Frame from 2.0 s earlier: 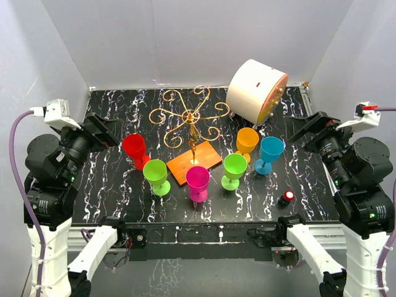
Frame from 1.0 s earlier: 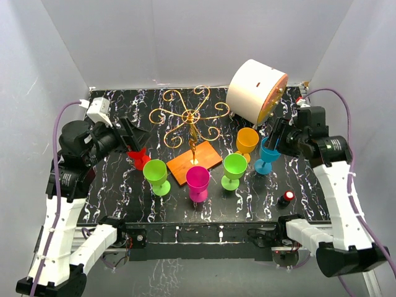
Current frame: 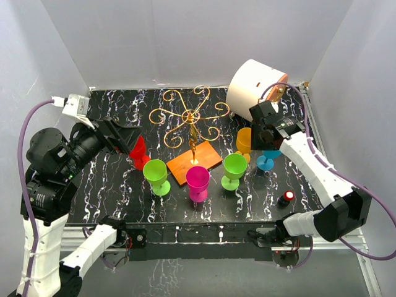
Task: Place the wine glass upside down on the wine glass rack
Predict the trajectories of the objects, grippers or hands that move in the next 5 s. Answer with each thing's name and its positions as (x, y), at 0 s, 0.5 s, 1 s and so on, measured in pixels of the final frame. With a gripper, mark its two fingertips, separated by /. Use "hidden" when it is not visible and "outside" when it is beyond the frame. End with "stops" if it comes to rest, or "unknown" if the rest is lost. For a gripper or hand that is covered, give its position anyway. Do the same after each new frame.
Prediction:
blue wine glass: (270, 150) (270, 150) (270, 150) (277, 147) (291, 130) (289, 122) (285, 113) (282, 106) (275, 102) (275, 99) (263, 100)
robot's left gripper: (122, 123)/(143, 127) (121, 122)/(143, 126) (121, 121)/(143, 126) (120, 115)/(142, 120) (163, 107)/(168, 112) (204, 104)/(202, 100) (243, 115)/(249, 105) (258, 110)/(264, 98) (256, 92)/(259, 85) (259, 79)/(260, 78) (263, 75)/(263, 74)
robot's right gripper: (256, 147)/(266, 148) (262, 143)/(269, 144) (263, 144)/(267, 144) (268, 143)/(270, 143) (287, 125)/(289, 126) (305, 113)/(306, 113) (301, 110)/(301, 111) (292, 112)/(293, 112) (282, 114)/(283, 114) (278, 117)/(278, 117) (274, 119)/(280, 120)

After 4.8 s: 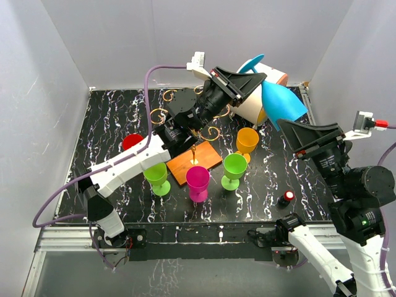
blue wine glass: (278, 97) (235, 107) (192, 116) (149, 125) (148, 132) (147, 138) (146, 140) (147, 139) (146, 140) (150, 141) (154, 145)
robot's left gripper: (264, 75)/(264, 74) (247, 77)/(248, 77) (181, 90)/(182, 91) (146, 108)/(148, 108) (145, 118)/(146, 118) (147, 124)/(149, 125) (145, 125)/(147, 126) (145, 126)/(147, 127) (136, 138)/(150, 141) (134, 141)/(141, 133) (142, 132)/(146, 128)
robot's right gripper: (278, 117)/(279, 117) (277, 122)/(287, 125) (253, 112)/(264, 115) (231, 92)/(238, 101) (184, 97)/(193, 105) (142, 124)/(150, 129) (148, 117)/(153, 122) (142, 120)/(143, 121) (142, 121)/(143, 122) (148, 125)/(149, 126) (153, 127)/(153, 128)

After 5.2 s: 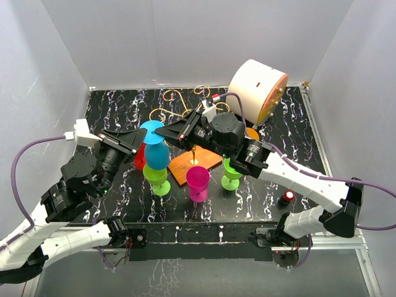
blue wine glass: (155, 148) (150, 144) (155, 141) (159, 138) (158, 129) (157, 125) (152, 127) (149, 130) (150, 133) (164, 134) (162, 135)
robot's left gripper: (145, 129)/(146, 128) (145, 128)/(145, 127) (147, 127)/(147, 127) (162, 120)/(162, 120) (160, 109)/(161, 109) (157, 106)/(157, 106) (151, 107)/(151, 106) (150, 112)/(150, 112) (154, 116)/(154, 116) (150, 126)/(153, 124) (138, 131)/(152, 123)
robot's right gripper: (156, 130)/(156, 132) (156, 127)/(160, 134) (175, 118)/(181, 130) (191, 119)/(196, 128) (197, 125)/(203, 132) (199, 126)/(204, 132) (197, 131)/(203, 137) (202, 130)/(208, 136) (201, 132)/(207, 138) (200, 133)/(207, 140) (212, 139)/(222, 145)

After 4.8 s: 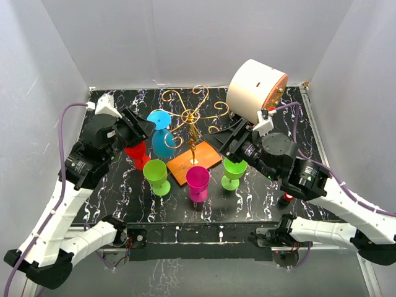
green wine glass: (233, 171) (233, 171) (233, 171) (233, 171) (234, 171) (238, 169) (257, 153) (269, 131) (281, 123) (279, 119) (275, 114)
robot's left gripper: (145, 129)/(153, 124) (122, 140)/(138, 133) (120, 139)/(138, 136) (125, 138)/(143, 135) (123, 135)/(142, 134) (134, 130)/(150, 134) (167, 121)/(175, 127) (204, 118)/(207, 119) (238, 122)/(246, 118) (256, 116)/(261, 109) (256, 104)/(258, 99)
robot's right gripper: (204, 136)/(212, 142) (227, 150)/(241, 155) (223, 160)/(237, 163) (224, 160)/(233, 162) (224, 164)/(228, 165) (232, 161)/(234, 161) (259, 146)/(260, 147) (275, 125)/(276, 126) (293, 119)/(294, 120) (292, 117)/(292, 118) (287, 117)/(287, 118)

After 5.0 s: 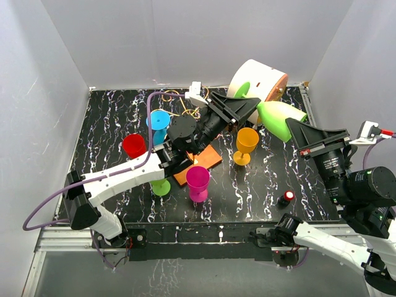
green wine glass: (275, 114) (271, 113) (267, 113) (242, 121) (222, 145) (200, 151) (193, 153) (187, 154) (186, 155) (191, 149) (192, 145)
robot's left gripper: (256, 103)/(258, 99) (259, 97)/(261, 95) (259, 95)/(260, 95) (234, 99)/(235, 100) (226, 133)/(228, 134) (199, 139)/(201, 140) (199, 141)/(201, 143) (194, 141)/(195, 143) (192, 143)/(193, 145) (172, 139)/(186, 150) (159, 138)/(171, 142)
robot's right gripper: (286, 117)/(286, 118) (279, 122)/(279, 123) (274, 126)/(278, 130) (293, 129)/(300, 137) (268, 124)/(276, 132) (234, 124)/(244, 129) (192, 137)/(199, 140) (193, 136)/(196, 140) (195, 138)/(196, 139) (196, 135)/(196, 136) (193, 132)/(194, 133)

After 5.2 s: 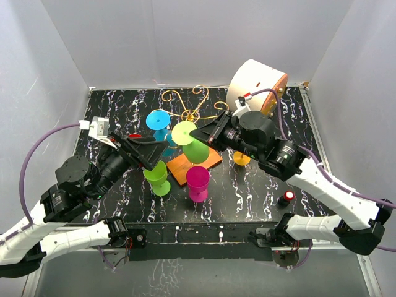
green wine glass: (192, 144) (187, 143) (182, 143) (177, 143) (181, 144) (185, 146) (187, 149) (178, 156) stops
robot's left gripper: (156, 138)/(169, 141) (148, 141)/(161, 140) (140, 143)/(152, 139) (137, 142)/(150, 138) (135, 143)/(149, 138) (135, 143)/(148, 139) (135, 143)/(148, 138) (135, 143)/(149, 139) (133, 143)/(149, 140) (128, 139)/(146, 139) (118, 128)/(136, 129)
robot's right gripper: (191, 132)/(192, 133) (185, 130)/(186, 131) (176, 128)/(178, 129) (173, 132)/(174, 133) (173, 133)/(174, 134) (173, 138)/(174, 139) (184, 136)/(185, 136) (184, 132)/(192, 136) (206, 126)/(220, 132) (222, 159)/(234, 159) (212, 168)/(223, 162)

